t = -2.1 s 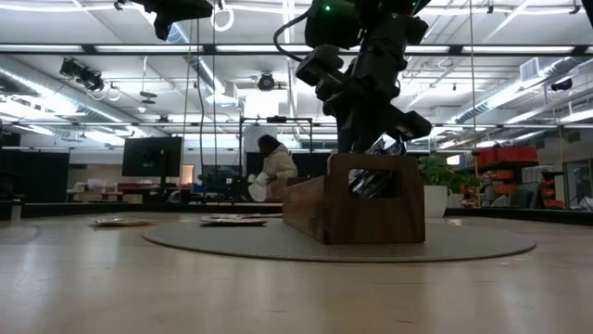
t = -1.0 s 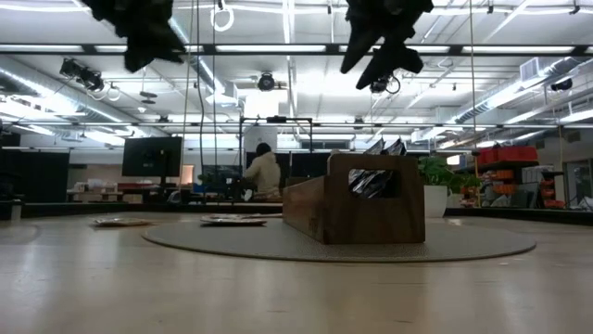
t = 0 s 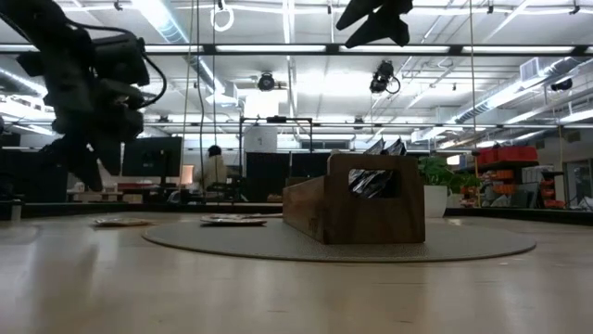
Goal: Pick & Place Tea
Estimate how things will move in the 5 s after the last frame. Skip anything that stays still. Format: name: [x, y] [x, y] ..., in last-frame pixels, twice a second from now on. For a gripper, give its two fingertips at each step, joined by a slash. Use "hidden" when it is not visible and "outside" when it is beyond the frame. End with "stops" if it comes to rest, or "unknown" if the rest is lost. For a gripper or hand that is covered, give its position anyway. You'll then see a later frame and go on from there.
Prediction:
beige tea packet: [122, 222] [123, 222] [128, 222] [151, 207] [189, 164] [212, 130] [220, 121] [222, 117] [221, 114] [221, 103] [226, 78]
robot's left gripper: [101, 188]/[118, 173] [90, 223]/[112, 210] [96, 225]/[100, 223] [126, 205]/[126, 205] [180, 123]/[180, 123] [189, 107]/[189, 107] [197, 98]/[197, 97] [199, 94]/[199, 94] [198, 93]/[198, 93] [198, 74]/[198, 74] [200, 55]/[200, 55]
robot's right gripper: [338, 30]/[346, 47] [339, 32]/[348, 49] [341, 38]/[350, 53] [339, 35]/[349, 51] [313, 19]/[322, 44] [309, 40]/[319, 62] [316, 49]/[328, 71] [319, 49]/[331, 71] [319, 52]/[331, 73] [316, 40]/[325, 64] [281, 30]/[286, 54]

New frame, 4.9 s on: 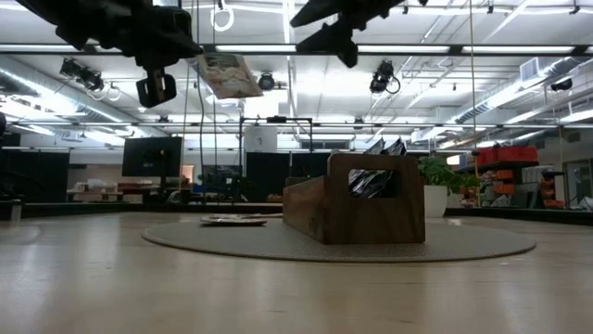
beige tea packet: [228, 75] [217, 87] [213, 87] [215, 82] [221, 74] [246, 50] [300, 52] [323, 78] [324, 121] [325, 163] [330, 175]
robot's left gripper: [201, 54]/[201, 54] [189, 63]/[189, 63] [188, 61]/[188, 61] [184, 62]/[184, 62] [190, 58]/[190, 58] [220, 63]/[218, 40] [220, 36]/[220, 22] [213, 32]/[215, 22] stops
robot's right gripper: [292, 27]/[296, 50] [252, 30]/[255, 55] [217, 31]/[219, 58] [212, 42]/[214, 70] [211, 49]/[211, 51] [243, 27]/[243, 27] [296, 15]/[296, 15] [347, 76]/[347, 76] [339, 126]/[339, 126] [333, 145]/[334, 146] [328, 149]/[343, 157]

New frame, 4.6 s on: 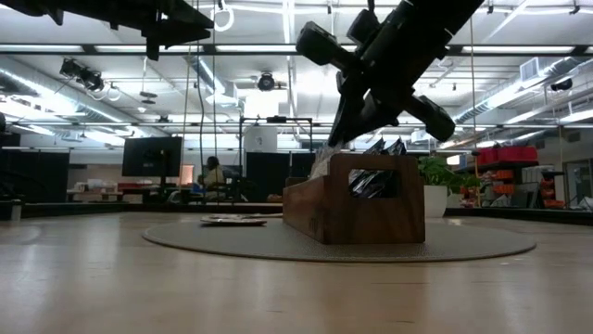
beige tea packet: [325, 172] [331, 175] [337, 179] [337, 179] [337, 179] [337, 179] [337, 179] [340, 179] [346, 178] stops
orange and red tea packet: [233, 221] [233, 221] [233, 221] [233, 221] [233, 221] [233, 221] [233, 221] [235, 221] [245, 219] [259, 220] [262, 223]
robot's left gripper: [212, 34]/[215, 25] [212, 34]/[215, 25] [212, 35]/[215, 26] [208, 59]/[212, 48] [203, 129]/[205, 117] [198, 200]/[210, 179] [197, 216]/[211, 198] [203, 224]/[218, 205] [218, 209]/[222, 203] [222, 203]/[225, 199] [220, 215]/[227, 203]
robot's right gripper: [330, 143]/[333, 144] [324, 127]/[341, 137] [331, 95]/[345, 108] [337, 99]/[348, 111] [357, 112]/[369, 122] stops

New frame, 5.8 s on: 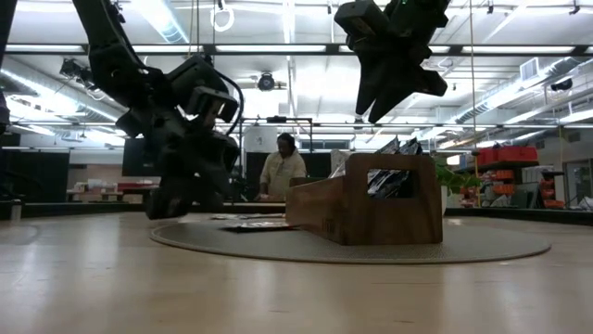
beige tea packet: [347, 178] [347, 178] [347, 178] [347, 178] [347, 178] [356, 178] [364, 178] [372, 178] [379, 178] stops
orange and red tea packet: [260, 226] [260, 226] [260, 226] [260, 226] [260, 226] [268, 226] [286, 225] [304, 224] [316, 220] [305, 203] [286, 173]
wooden tea caddy: [365, 200] [365, 200] [365, 200] [365, 200] [365, 200] [374, 201] [387, 202] [399, 203] [409, 203] stops
round grey placemat: [350, 239] [350, 239] [350, 239] [350, 239] [350, 239] [362, 239] [377, 240] [392, 240] [404, 240] stops
robot's left gripper: [220, 208]/[228, 195] [229, 205]/[238, 182] [221, 218]/[240, 183] [191, 218]/[213, 187] [205, 210]/[229, 178] [217, 223]/[241, 193] [221, 222]/[244, 194] [258, 224]/[276, 200] [273, 210]/[273, 210] [271, 171]/[271, 171] [264, 133]/[264, 133]
robot's right gripper: [360, 115]/[371, 122] [361, 115]/[372, 122] [368, 119]/[378, 126] [369, 123]/[378, 129] [368, 126]/[377, 130] [367, 125]/[376, 130] [367, 125]/[376, 130] [368, 126]/[377, 130] [368, 126]/[377, 131] [345, 95]/[347, 107] [311, 74]/[308, 97]

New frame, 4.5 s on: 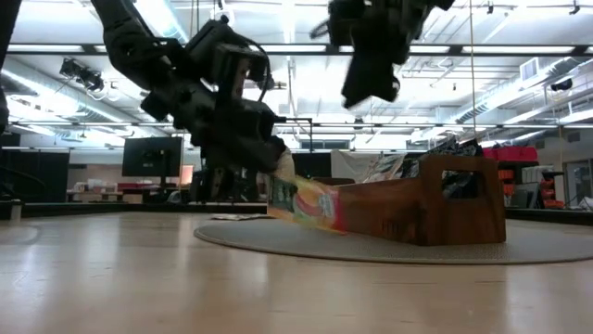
orange and red tea packet: [305, 203] [286, 173] [292, 144] [296, 122] [307, 105] [341, 63] hidden hidden hidden hidden [284, 14]
robot's left gripper: [271, 171]/[271, 171] [264, 133]/[264, 133] [262, 107]/[262, 107] [268, 90]/[268, 90] [284, 70]/[284, 64] [291, 39]/[288, 8] [297, 19]/outside [296, 9]/outside outside outside [266, 33]/[266, 33]
robot's right gripper: [345, 95]/[347, 107] [311, 74]/[308, 97] [301, 93]/[293, 119] [300, 100]/[293, 117] [303, 88]/[303, 88] [340, 39]/[340, 39] outside outside outside outside outside

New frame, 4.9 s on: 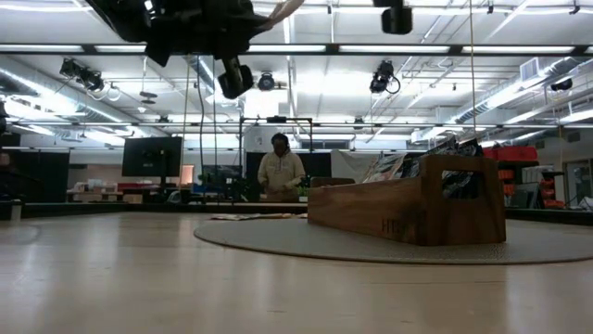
orange and red tea packet: [285, 8] [277, 36] [277, 41] [277, 46] [292, 65] [317, 94] [342, 122] [346, 127] [346, 127] [346, 127] [354, 140]
robot's left gripper: [269, 24]/[269, 24] [255, 52]/[255, 52] [254, 58]/[254, 57] [255, 58]/[255, 58] [268, 78]/[267, 62] [261, 76]/[265, 59] [232, 40]/[235, 26] [223, 41]/[226, 28] [220, 44]/[222, 31] [219, 46]/[222, 33] [219, 48]/[221, 35]
robot's right gripper: outside [300, 8]/[306, 33] [283, 16]/[290, 42] [283, 29]/[283, 31] [306, 40]/[306, 40] [338, 64]/[338, 64] [349, 109]/[349, 109] [349, 111]/[349, 111] [349, 111]/[349, 111] [349, 111]/[349, 111] [360, 124]/[360, 124]

